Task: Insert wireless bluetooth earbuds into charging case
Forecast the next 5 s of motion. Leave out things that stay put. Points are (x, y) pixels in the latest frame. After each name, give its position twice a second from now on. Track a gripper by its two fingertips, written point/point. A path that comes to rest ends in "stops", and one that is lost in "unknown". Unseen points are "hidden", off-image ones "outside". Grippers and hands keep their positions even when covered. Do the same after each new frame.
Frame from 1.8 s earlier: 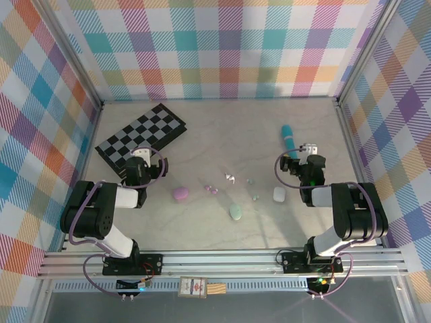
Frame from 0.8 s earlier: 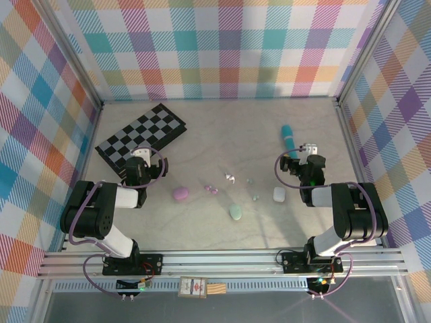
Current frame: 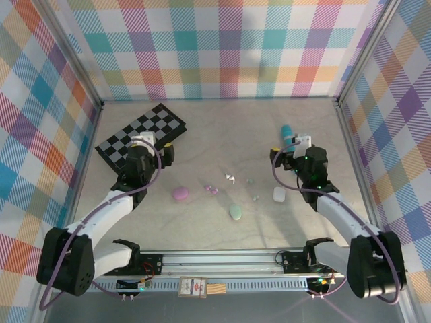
pink charging case: (181, 194) (181, 194) (180, 194) (180, 194) (179, 194) (197, 182) (214, 169) (217, 168) stops
robot's left gripper: (143, 143)/(169, 145) (142, 167)/(165, 161) (137, 174)/(158, 164) (136, 175)/(157, 165) (135, 174)/(157, 165) (161, 154)/(183, 159) (203, 166)/(213, 184) (218, 169)/(221, 183) (221, 172)/(223, 180) stops
robot's right gripper: (277, 147)/(301, 143) (214, 190)/(219, 167) (191, 202)/(186, 180) (184, 200)/(180, 187) (184, 196)/(181, 189) (207, 175)/(207, 167) (222, 169)/(223, 161) (220, 173)/(219, 165) (221, 176)/(220, 167) (222, 178)/(221, 167) (223, 179)/(221, 164)

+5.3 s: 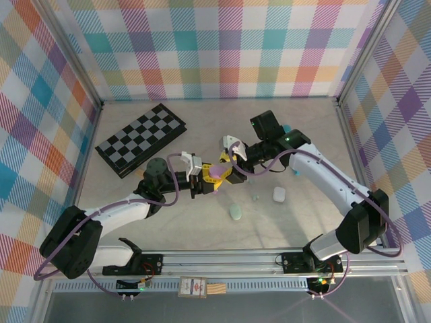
pink charging case: (218, 172) (217, 171) (217, 171) (208, 166) (186, 148) (173, 132) (168, 129) stops
robot's left gripper: (221, 172)/(223, 180) (221, 174)/(222, 182) (221, 174)/(222, 182) (211, 169)/(213, 177) (187, 149)/(191, 155) (177, 134)/(181, 139) (171, 132)/(175, 137) stops
robot's right gripper: (223, 175)/(222, 160) (222, 165)/(224, 146) (225, 164)/(230, 137) (231, 145)/(247, 137) (218, 182)/(231, 164) (215, 196)/(222, 175) (206, 190)/(212, 177) (210, 193)/(215, 183) (212, 194)/(214, 187) (213, 193)/(215, 188) (219, 191)/(222, 186)

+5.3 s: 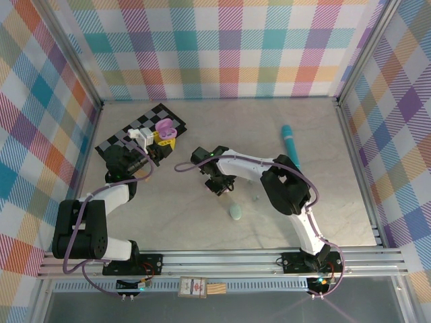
pink charging case: (166, 129) (166, 130) (166, 130) (166, 130) (166, 130) (180, 138) (194, 146) (206, 153) (213, 155) (218, 157) (218, 157)
pink earbud: hidden hidden hidden hidden hidden hidden hidden (230, 160) (225, 160) (221, 161) (221, 161)
robot's left gripper: (169, 132)/(174, 137) (169, 132)/(174, 138) (169, 132)/(174, 138) (169, 132)/(174, 138) (169, 132)/(174, 138) (170, 134)/(175, 139) (188, 142)/(192, 149) (212, 158)/(214, 165) (220, 159)/(221, 166) stops
robot's right gripper: (221, 189)/(226, 183) (220, 189)/(225, 183) (222, 190)/(226, 185) (222, 191)/(226, 186) (223, 189)/(225, 186) (230, 175)/(234, 173) (233, 164)/(236, 164) (229, 154)/(231, 153) (223, 155)/(225, 155) stops

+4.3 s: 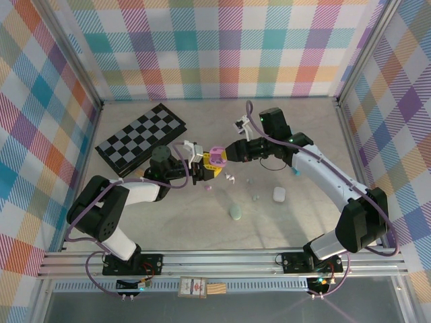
pink charging case: (218, 157) (218, 157) (218, 157) (212, 152) (200, 144) (182, 135) (164, 125) (157, 121) (157, 121) (157, 122) (172, 128)
pink earbud: (222, 161) (221, 161) (221, 161) (215, 157) (204, 149) (187, 139) (169, 129) (162, 124) (162, 124) (163, 125) (177, 131)
robot's left gripper: (221, 161)/(223, 168) (222, 161)/(223, 168) (222, 161)/(223, 168) (221, 160)/(223, 167) (199, 143)/(202, 150) (176, 132)/(180, 138) (160, 124)/(165, 130) (160, 124)/(165, 129) (160, 124)/(165, 130) (161, 125)/(166, 130) (171, 126)/(176, 132)
robot's right gripper: (223, 155)/(225, 154) (223, 156)/(226, 155) (222, 156)/(226, 155) (226, 161)/(234, 157) (228, 166)/(238, 164) (207, 180)/(216, 175) (203, 190)/(208, 182) (205, 187)/(209, 180) (205, 186)/(208, 181) (206, 185)/(208, 182) (219, 175)/(222, 173)

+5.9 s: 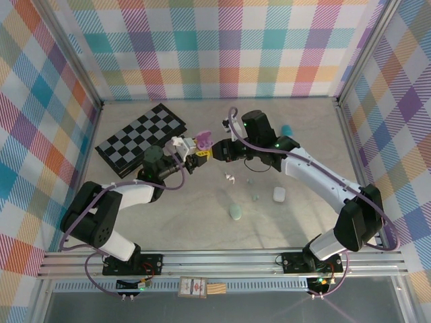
pink charging case: (203, 141) (208, 142) (213, 144) stops
robot's left gripper: (207, 142)/(211, 149) (214, 146)/(218, 152) (216, 146)/(220, 153) stops
robot's right gripper: (211, 150)/(215, 149) (207, 142)/(210, 141) (207, 141)/(210, 141) (207, 139)/(211, 138) (208, 139)/(213, 138) (209, 141)/(214, 139) (211, 140)/(215, 139) (210, 140)/(215, 138) (209, 141)/(214, 139) (212, 137)/(216, 136) (211, 138)/(216, 136)

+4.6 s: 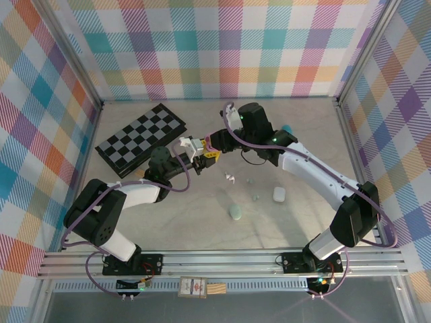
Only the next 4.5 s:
pink charging case: (213, 142) (213, 141) (214, 141) (214, 143) (214, 144) (213, 142) (212, 141) (219, 143) (235, 147) (237, 149)
robot's left gripper: (217, 143)/(220, 150) (217, 143)/(220, 150) (216, 142)/(220, 149) (217, 144)/(221, 151) (216, 143)/(220, 150) (216, 140)/(220, 148) (215, 139)/(219, 146) (209, 135)/(221, 157) (209, 157)/(220, 180) (209, 164)/(220, 186)
robot's right gripper: (212, 137)/(216, 136) (210, 138)/(216, 136) (216, 133)/(223, 130) (212, 130)/(220, 127) (223, 137)/(237, 134) (215, 137)/(220, 143) (214, 137)/(216, 140) (225, 136)/(227, 139) (236, 144)/(240, 147) (238, 145)/(248, 150)

